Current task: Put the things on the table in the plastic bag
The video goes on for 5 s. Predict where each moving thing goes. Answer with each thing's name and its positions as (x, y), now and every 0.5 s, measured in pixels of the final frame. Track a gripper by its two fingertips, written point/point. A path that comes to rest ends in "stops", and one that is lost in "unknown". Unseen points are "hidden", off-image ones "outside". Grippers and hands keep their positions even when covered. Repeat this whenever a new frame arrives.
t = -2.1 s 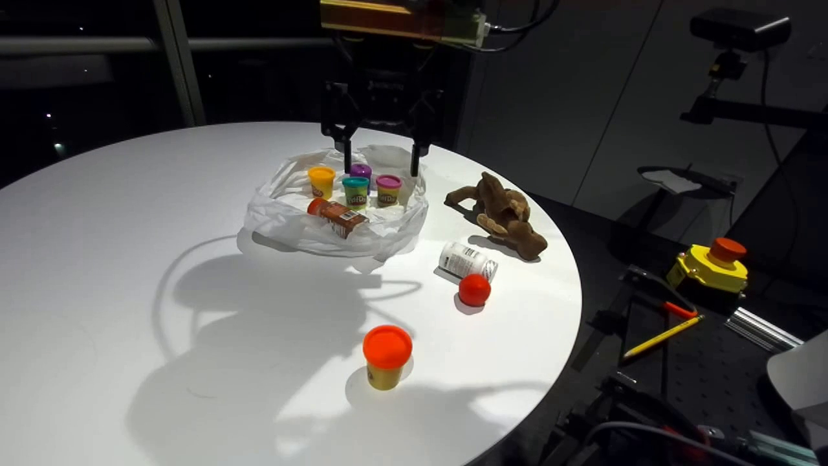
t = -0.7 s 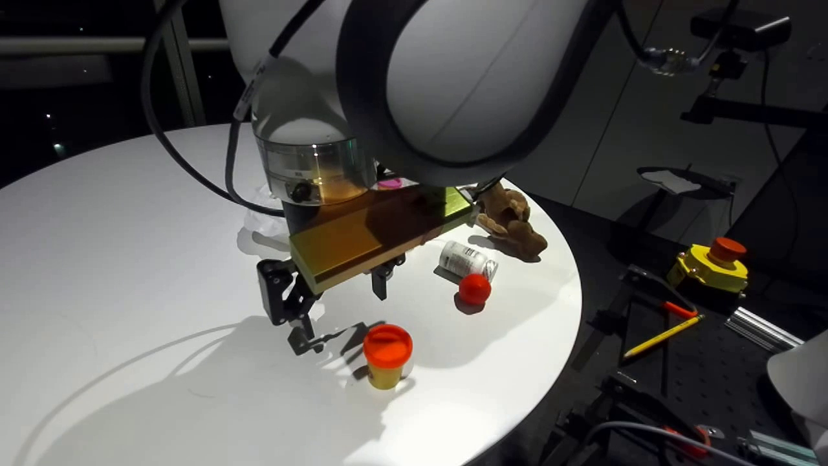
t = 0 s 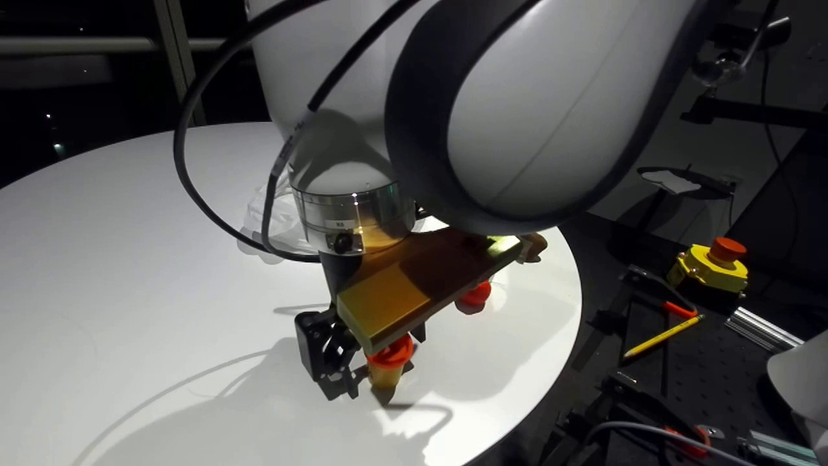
yellow tub with red lid: (387, 357) (390, 352) (386, 297) (380, 239) (375, 189) (375, 197) (374, 205) stops
gripper: (414, 337)/(350, 383) (407, 341)/(370, 367) (390, 258)/(357, 271) (398, 163)/(369, 167) (388, 192)/(363, 197) (389, 188)/(344, 193) (450, 168)/(401, 189) (442, 192)/(409, 222) (436, 229)/(422, 265) (458, 243)/(449, 281) (459, 243)/(446, 278)

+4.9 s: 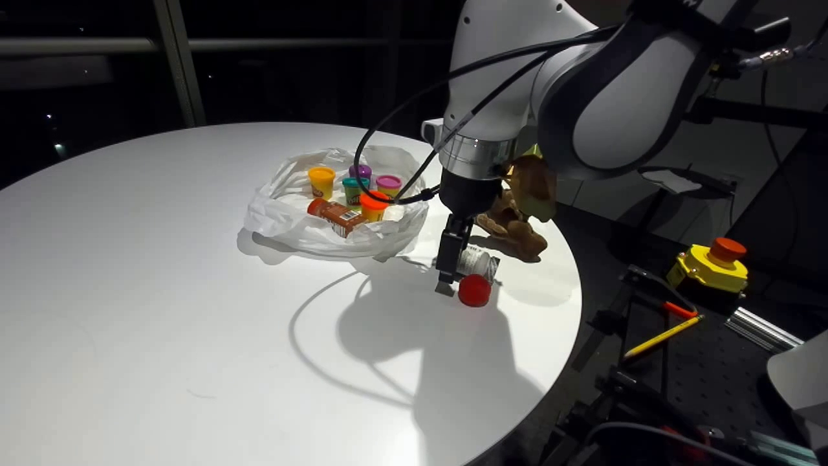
white labelled bottle: (470, 263) (473, 261) (463, 230) (414, 170) (358, 155) (340, 184) (336, 198) stops
gripper: (458, 244)/(446, 280) (461, 247)/(451, 270) (460, 226)/(449, 245) (397, 133)/(377, 148) (354, 142)/(331, 156) (339, 156)/(317, 172) (323, 131)/(281, 158) (331, 144)/(272, 167) (395, 195)/(340, 225) (462, 255)/(418, 288) (536, 285)/(502, 317)

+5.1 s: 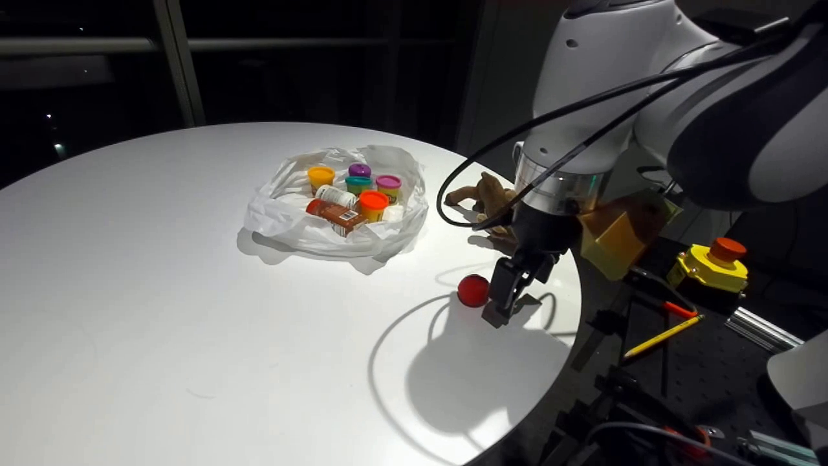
red toy strawberry: (474, 290) (473, 290) (471, 291) (470, 292) (473, 290) (484, 289) (489, 277) (448, 200) (388, 157) (336, 174) (297, 192)
gripper: (537, 281)/(504, 314) (525, 264)/(493, 295) (523, 265)/(492, 296) (508, 261)/(476, 293) (487, 263)/(456, 296) (478, 281)/(463, 298) (491, 278)/(475, 294) (453, 199)/(432, 209) (393, 145)/(369, 150) (375, 154)/(336, 161) (419, 135)/(371, 146)

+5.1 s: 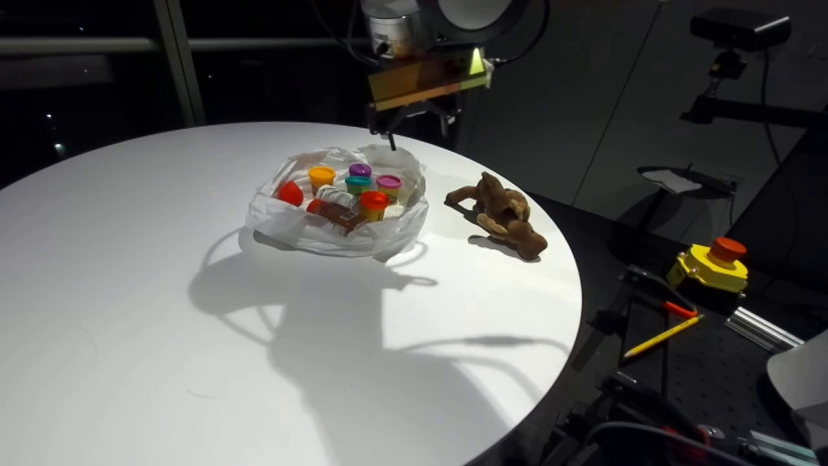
brown plush animal: (501, 216) (501, 216) (501, 216) (501, 216) (501, 216) (504, 192) (459, 170) (410, 147) (373, 153) (353, 178) (352, 180)
gripper: (443, 133)/(395, 146) (538, 147)/(495, 169) (552, 168)/(516, 189) (526, 183)/(490, 198) (510, 203)/(480, 213) (503, 186)/(493, 189) (481, 76)/(474, 78) (405, 73)/(398, 77) (374, 143)/(369, 147) (356, 143)/(344, 151) (359, 120)/(323, 146)

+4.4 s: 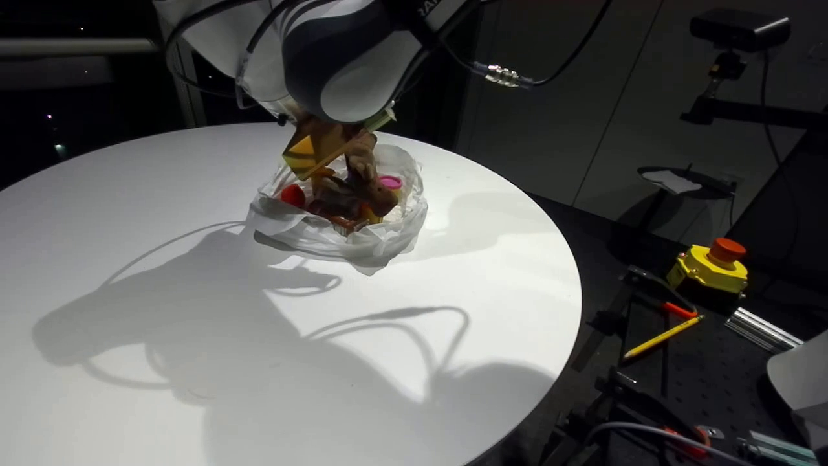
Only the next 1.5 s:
gripper: (357, 146)/(350, 151) (356, 127)/(325, 150) (392, 107)/(342, 136) (500, 66)/(442, 111)

